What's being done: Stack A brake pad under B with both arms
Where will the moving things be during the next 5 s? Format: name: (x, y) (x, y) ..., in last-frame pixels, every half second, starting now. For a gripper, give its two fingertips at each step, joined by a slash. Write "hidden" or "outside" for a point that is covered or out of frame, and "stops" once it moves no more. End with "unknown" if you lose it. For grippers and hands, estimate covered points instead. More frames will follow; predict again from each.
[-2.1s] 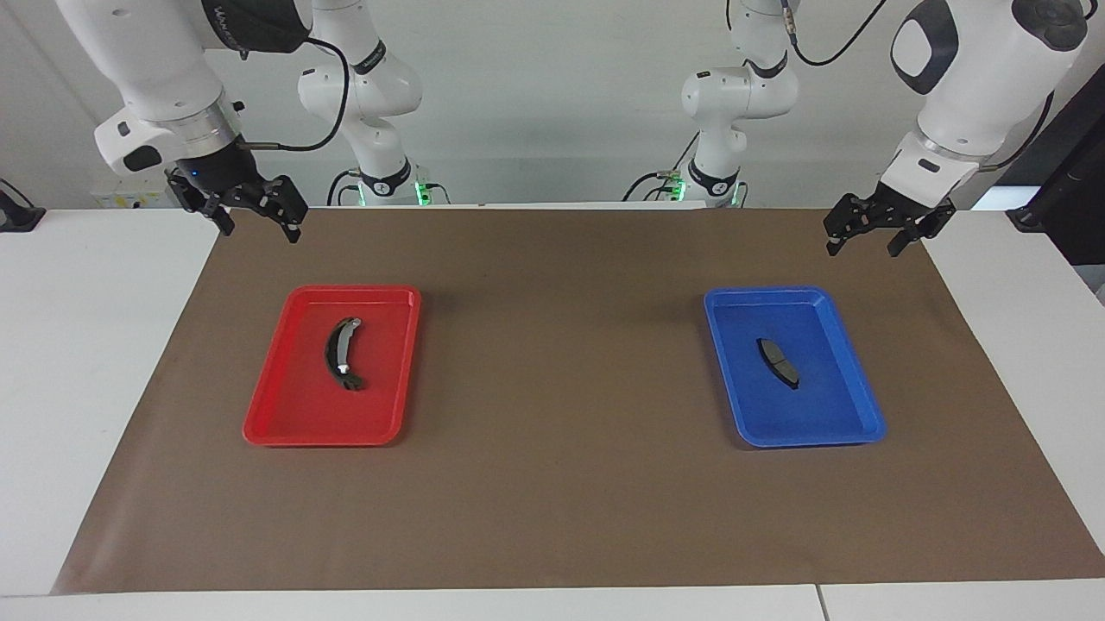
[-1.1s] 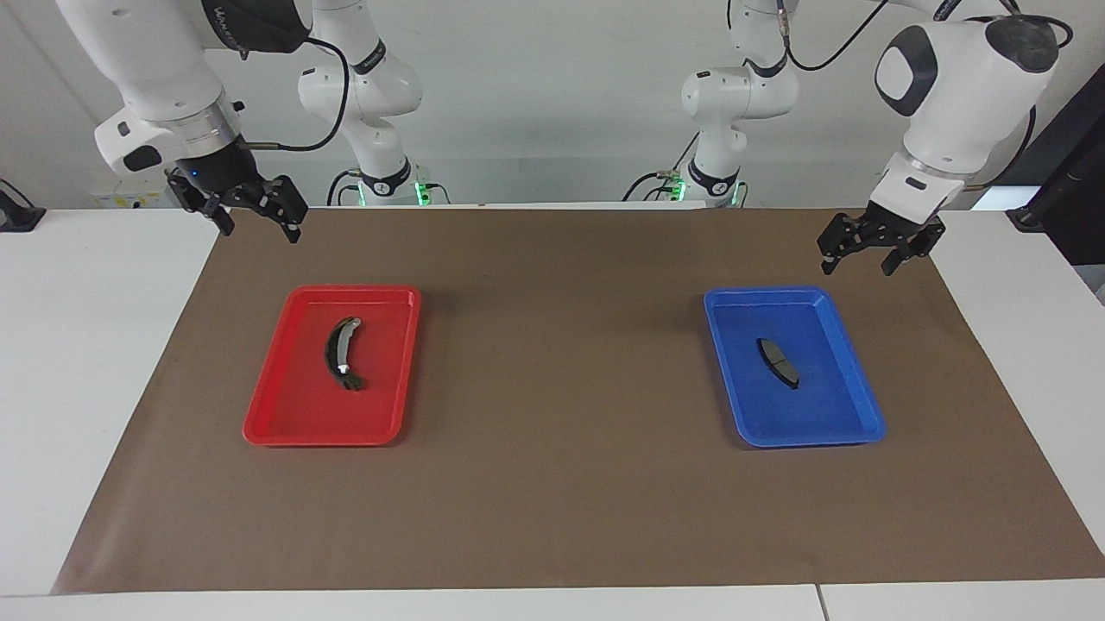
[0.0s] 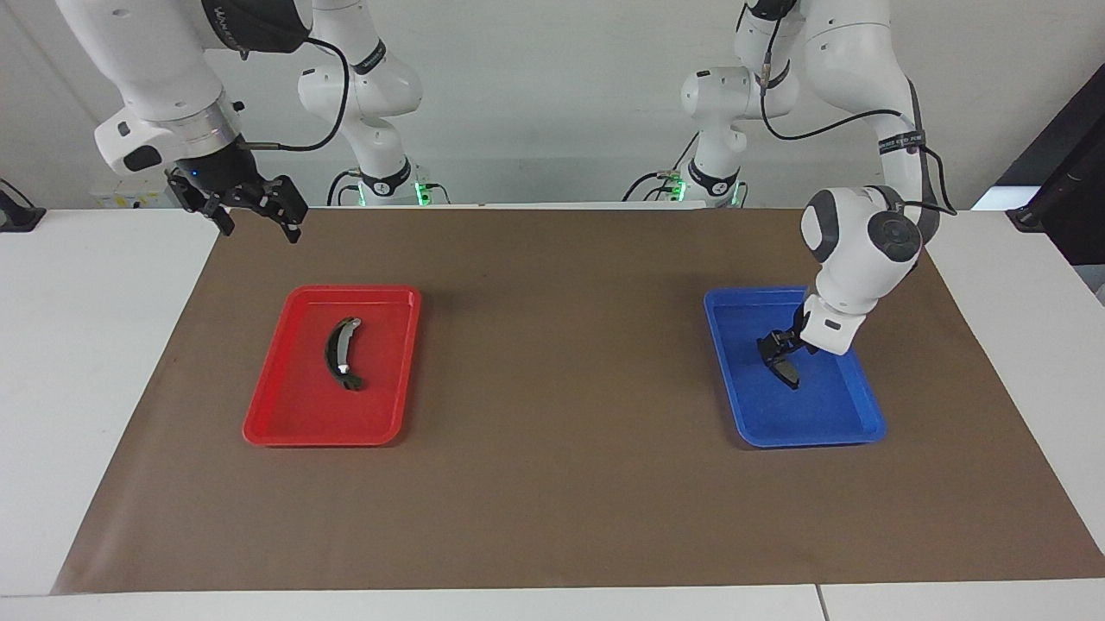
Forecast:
small flat dark brake pad: (779, 362) (779, 362) (779, 362) (779, 362) (744, 362) (656, 358) (599, 361) (580, 359) stops
robot's left gripper: (771, 361)/(811, 349) (763, 367)/(801, 354) (763, 358)/(792, 348) (769, 351)/(785, 346) (730, 349)/(748, 346) (642, 341)/(660, 342) (591, 347)/(608, 348) (565, 342)/(589, 344) (593, 341)/(639, 340) (700, 337)/(746, 335) (789, 303)/(838, 305)
robot's right gripper: (230, 230)/(292, 237) (230, 230)/(292, 237) (230, 230)/(292, 237) (230, 230)/(292, 237) (232, 234)/(293, 241) (260, 288)/(316, 291) (298, 345)/(348, 343) (307, 359)/(354, 355) (310, 360)/(356, 355) (320, 360)/(350, 355) (326, 359)/(347, 355)

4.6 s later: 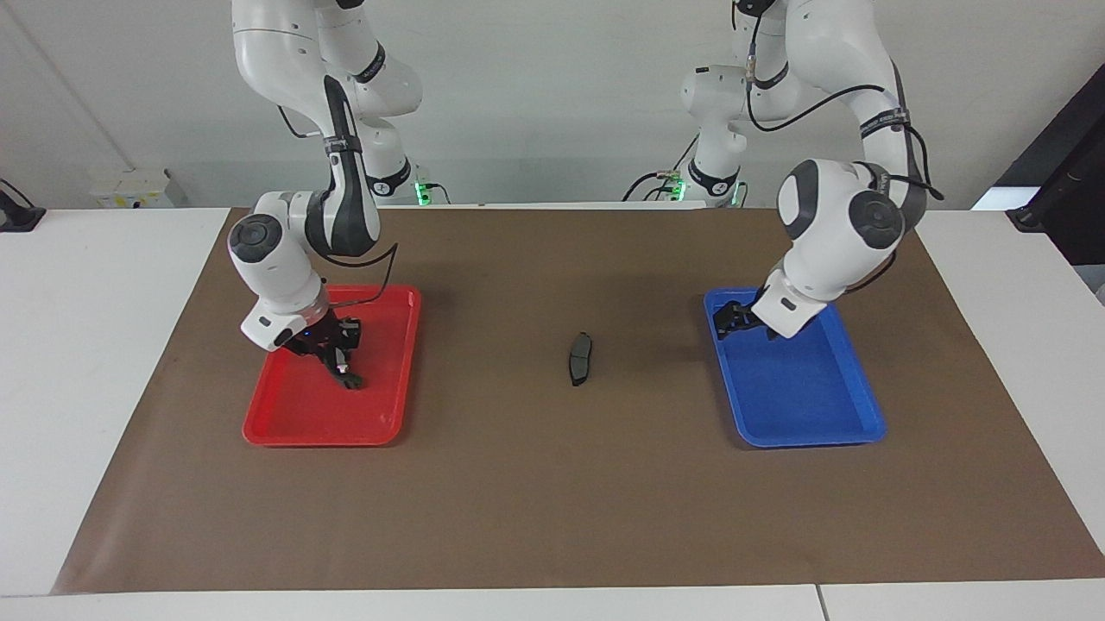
curved black and grey brake pad: (344, 352) (350, 350) (410, 349) (509, 351) (556, 351) (570, 351) (573, 352) stops
robot's left gripper: (724, 335)/(770, 334) (803, 291)/(854, 294) (842, 248)/(899, 250) (854, 252)/(914, 254) stops
robot's right gripper: (325, 359)/(347, 356) (328, 357)/(349, 354) (389, 348)/(412, 348) (506, 353)/(528, 355) (547, 346)/(568, 347) (551, 351)/(572, 351) (554, 353)/(575, 353) (556, 358)/(577, 358) (557, 360)/(578, 360) (552, 351)/(597, 353) (422, 342)/(478, 349)

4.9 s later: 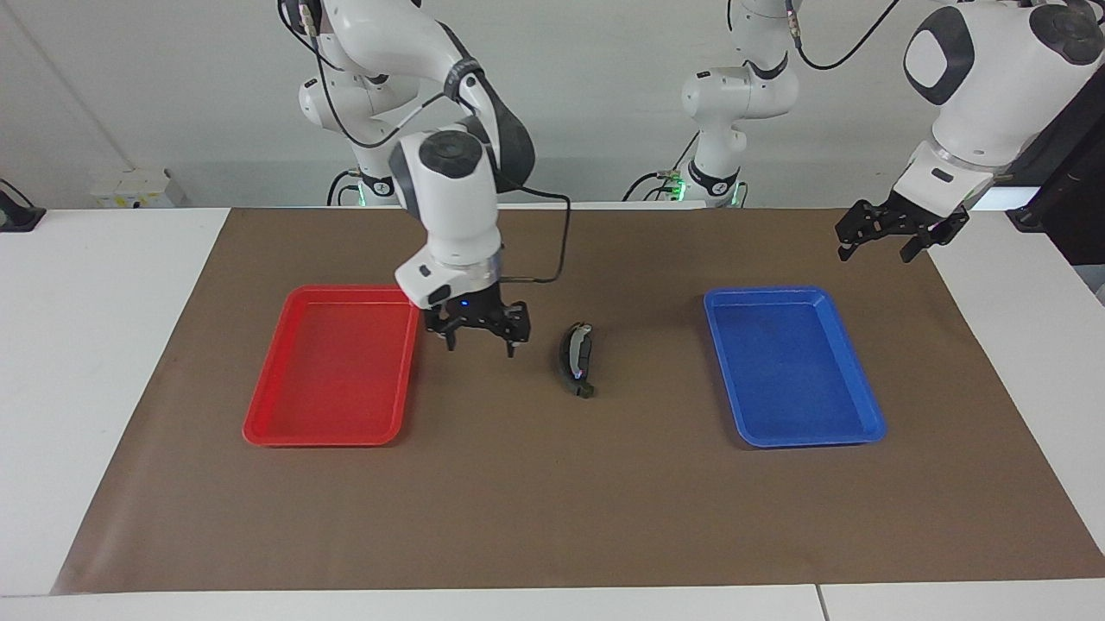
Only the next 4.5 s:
robot's right gripper: (452, 347)/(506, 353) (305, 304)/(366, 313) (243, 245)/(301, 255) (228, 218)/(287, 226) (234, 220)/(294, 227) (236, 221)/(296, 228) (234, 220)/(295, 227) (224, 206)/(287, 213) stops

